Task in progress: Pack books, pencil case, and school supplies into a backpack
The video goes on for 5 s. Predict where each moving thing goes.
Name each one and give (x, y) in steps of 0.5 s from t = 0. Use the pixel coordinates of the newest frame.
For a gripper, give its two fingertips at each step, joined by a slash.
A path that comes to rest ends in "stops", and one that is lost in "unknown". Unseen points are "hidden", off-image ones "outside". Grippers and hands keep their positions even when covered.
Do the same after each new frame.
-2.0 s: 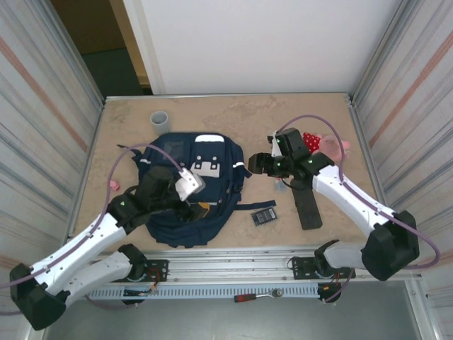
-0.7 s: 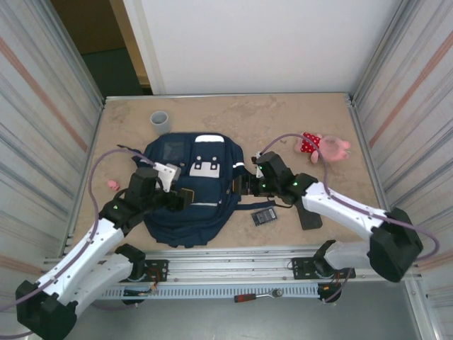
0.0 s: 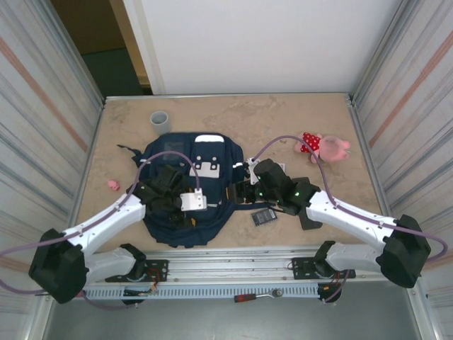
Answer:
robot's left gripper: (192, 198)/(193, 220) (193, 203)/(193, 203) (189, 194)/(189, 194) (190, 195)/(190, 195) (190, 195)/(190, 195) (190, 194)/(190, 195) (189, 195)/(189, 195) (189, 194)/(189, 195) (189, 194)/(189, 194) (189, 193)/(189, 194) (187, 190)/(187, 190)
robot's right gripper: (229, 189)/(243, 185) (232, 184)/(246, 180) (238, 179)/(249, 171) (231, 181)/(238, 168) (226, 180)/(227, 171) (232, 180)/(233, 172) (231, 180)/(232, 170) (231, 179)/(231, 172) (229, 179)/(229, 171) (226, 181)/(226, 180) (226, 179)/(226, 179)

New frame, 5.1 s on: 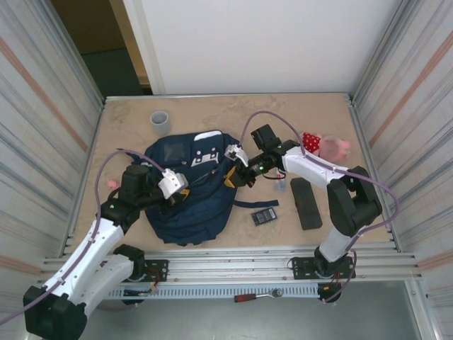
navy backpack: (193, 185) (193, 183) (196, 180) (197, 177) (197, 178) (197, 178) (196, 177) (196, 176) (200, 175) (210, 172) (211, 170)
robot's left gripper: (186, 189)/(187, 189) (196, 187)/(196, 187) (202, 183)/(202, 183) (205, 184)/(205, 184) (204, 187)/(204, 188) (206, 185)/(212, 192) (200, 206)/(213, 211) (205, 198)/(212, 200) (204, 200)/(204, 200) (200, 204)/(200, 204) (195, 200)/(195, 200)
robot's right gripper: (225, 181)/(225, 181) (230, 191)/(230, 190) (222, 198)/(222, 198) (212, 197)/(219, 198) (220, 177)/(226, 181) (221, 179)/(222, 179) (219, 178)/(220, 178) (220, 177)/(220, 178) (225, 174)/(225, 175) (224, 172)/(232, 178) (225, 176)/(225, 176)

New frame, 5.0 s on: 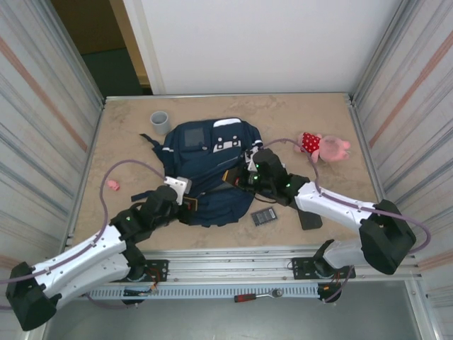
navy backpack: (211, 170) (216, 169) (216, 169) (218, 169) (224, 170) (225, 171) (225, 172) (225, 172) (224, 172) (224, 173) (227, 174)
small dark calculator: (264, 217) (264, 217) (264, 217) (267, 217) (275, 217) (277, 217) (277, 217) (277, 217) (277, 217) (279, 218) (284, 218)
robot's left gripper: (194, 200)/(194, 200) (191, 201)/(192, 201) (196, 201)/(196, 201) (183, 197)/(183, 197) (183, 187)/(190, 190) (199, 192)/(209, 197) (210, 196)/(210, 196) (208, 196)/(209, 197) (205, 195)/(207, 196) (198, 193)/(199, 194) (196, 191)/(197, 191)
robot's right gripper: (225, 176)/(225, 176) (234, 168)/(234, 169) (219, 173)/(228, 179) (218, 175)/(219, 175) (227, 171)/(228, 171) (223, 163)/(224, 164) (223, 163)/(224, 163) (216, 160)/(223, 164) (213, 169)/(213, 169) (215, 167)/(215, 167) (227, 160)/(234, 164)

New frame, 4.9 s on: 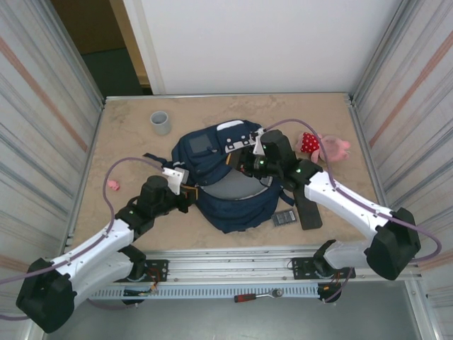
navy backpack: (227, 174) (225, 174) (222, 174) (219, 174) (219, 174) (218, 175) (214, 176) (205, 176) stops
robot's left gripper: (195, 189)/(196, 190) (195, 193)/(195, 193) (177, 177)/(178, 177) (167, 172)/(177, 170) (165, 203)/(172, 198) (173, 203)/(178, 198) (165, 186)/(165, 186) (156, 178)/(157, 176) (158, 167)/(162, 164) (180, 190)/(182, 188) (172, 186)/(179, 182)
robot's right gripper: (228, 159)/(230, 161) (224, 172)/(225, 173) (221, 157)/(221, 157) (222, 156)/(222, 156) (221, 158)/(221, 158) (216, 163)/(216, 163) (203, 172)/(203, 172) (186, 172)/(186, 172) (191, 188)/(196, 191) (205, 189)/(213, 192) (229, 174)/(237, 177)

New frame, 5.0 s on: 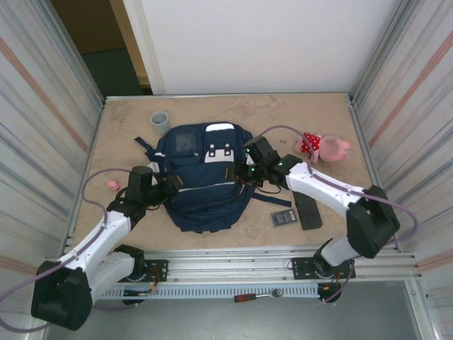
black pencil case: (306, 203) (306, 203) (306, 203) (306, 203) (306, 203) (308, 202) (309, 199) (311, 188) (311, 181) (305, 177) (299, 174)
robot's left gripper: (172, 186)/(179, 181) (170, 179)/(179, 174) (177, 179)/(188, 175) (177, 179)/(188, 175) (177, 179)/(187, 175) (177, 180)/(188, 175) (177, 180)/(187, 175) (177, 176)/(188, 174) (205, 177)/(213, 197) (209, 184)/(211, 201) (210, 179)/(210, 179)
robot's right gripper: (229, 175)/(238, 177) (247, 171)/(260, 174) (307, 184)/(326, 193) (295, 194)/(317, 201) (304, 188)/(326, 198) (299, 195)/(324, 205) (298, 201)/(317, 208) (299, 202)/(316, 209) (302, 173)/(318, 181) (298, 178)/(312, 185) (293, 177)/(307, 183)

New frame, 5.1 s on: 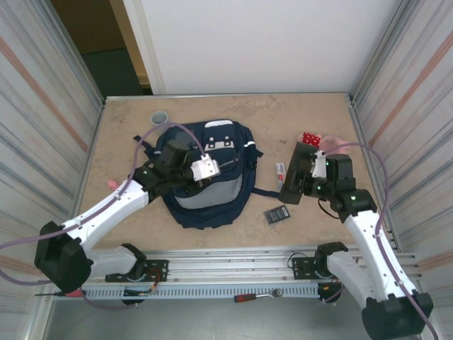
black pencil case: (298, 173) (246, 193) (216, 202) (206, 199) (205, 196) (206, 193) (206, 192) (206, 192) (203, 192) (200, 190) (202, 186)
robot's left gripper: (209, 173)/(209, 174) (201, 157)/(201, 158) (201, 156)/(202, 156) (201, 154)/(201, 155) (201, 153)/(201, 153) (201, 151)/(202, 151) stops
robot's right gripper: (287, 177)/(301, 180) (241, 202)/(249, 183) (219, 205)/(215, 188) (212, 201)/(208, 179) (207, 202)/(218, 189) (199, 200)/(209, 191) (201, 180)/(215, 173) (221, 186)/(238, 188) (224, 192)/(237, 198) (218, 190)/(223, 193) (226, 186)/(230, 189)

